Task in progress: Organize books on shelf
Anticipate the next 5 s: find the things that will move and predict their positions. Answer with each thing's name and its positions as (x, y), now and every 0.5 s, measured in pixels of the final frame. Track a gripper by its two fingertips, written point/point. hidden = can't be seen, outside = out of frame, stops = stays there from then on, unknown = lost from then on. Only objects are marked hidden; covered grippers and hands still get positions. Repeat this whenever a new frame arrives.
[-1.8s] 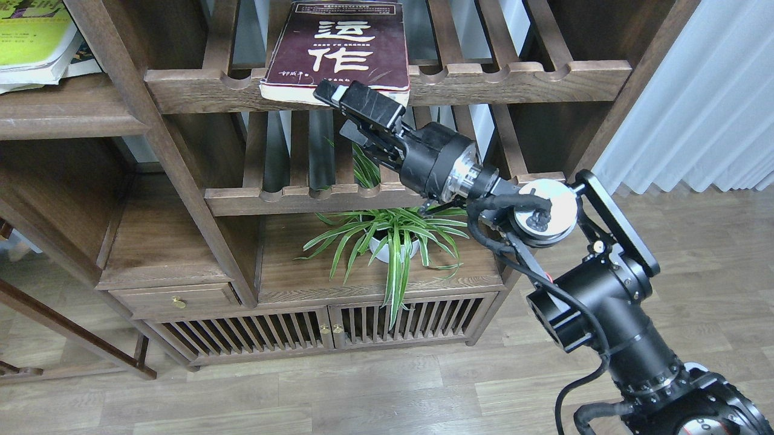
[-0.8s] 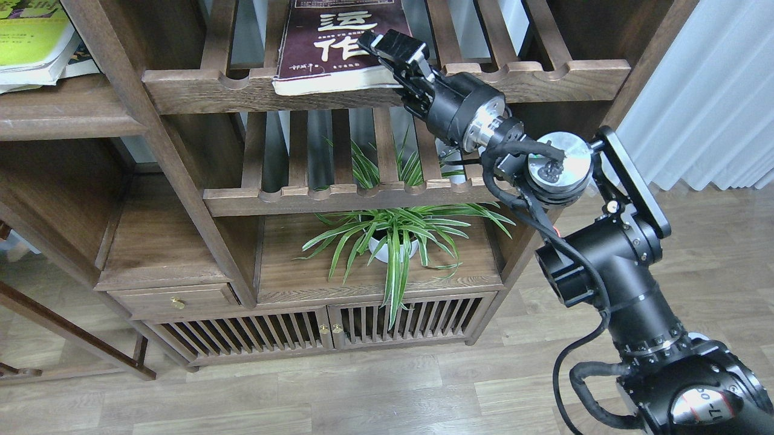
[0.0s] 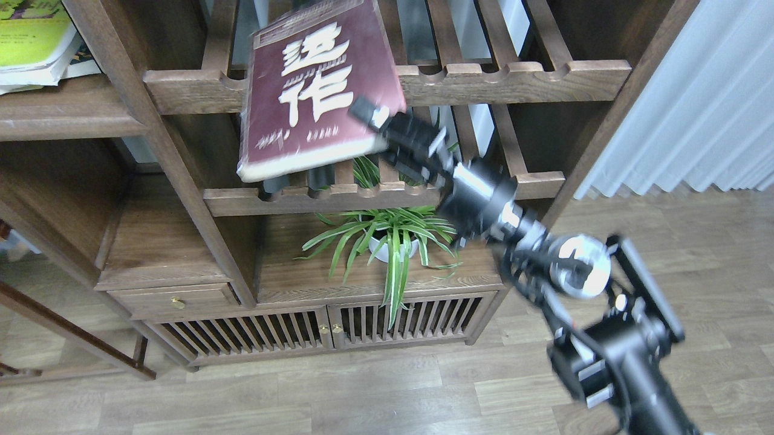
maroon book with white Chinese characters: (318, 88) (276, 277) (280, 319) (298, 330) (304, 336) (303, 330) (309, 319) (303, 325) (262, 337) (146, 266) (55, 187)
right gripper: (353, 108)/(368, 143) (320, 300)/(329, 329) (321, 334)/(331, 366) (334, 340)/(345, 376) (337, 344)/(348, 380) (332, 342)/(343, 378) (331, 343)/(343, 379) (328, 353)/(339, 388) (328, 361)/(332, 389) (332, 357)/(332, 379) (335, 354)/(336, 375)
left gripper: outside outside outside (179, 379)/(171, 412) (187, 338)/(184, 373) (247, 326)/(247, 367) (269, 304)/(269, 348) (263, 313)/(259, 354) (222, 324)/(214, 359) (106, 249)/(99, 281) (40, 188)/(34, 220)

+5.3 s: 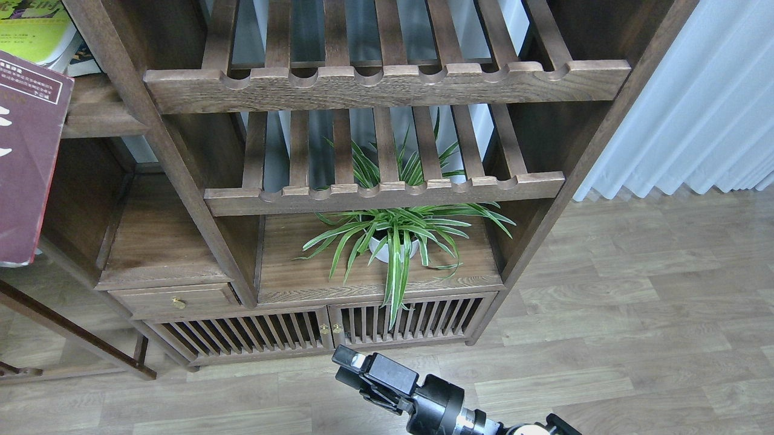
maroon book with white Chinese characters: (14, 157) hidden hidden (4, 40) (14, 40) (25, 46) (28, 70) (30, 75) stops
right gripper: (336, 353)/(337, 375) (333, 359)/(335, 381) (334, 365)/(335, 387) (334, 367)/(335, 389) (334, 369)/(335, 391) (335, 371)/(336, 394) (336, 371)/(337, 394) (338, 368)/(338, 391) (341, 370)/(341, 393) stops

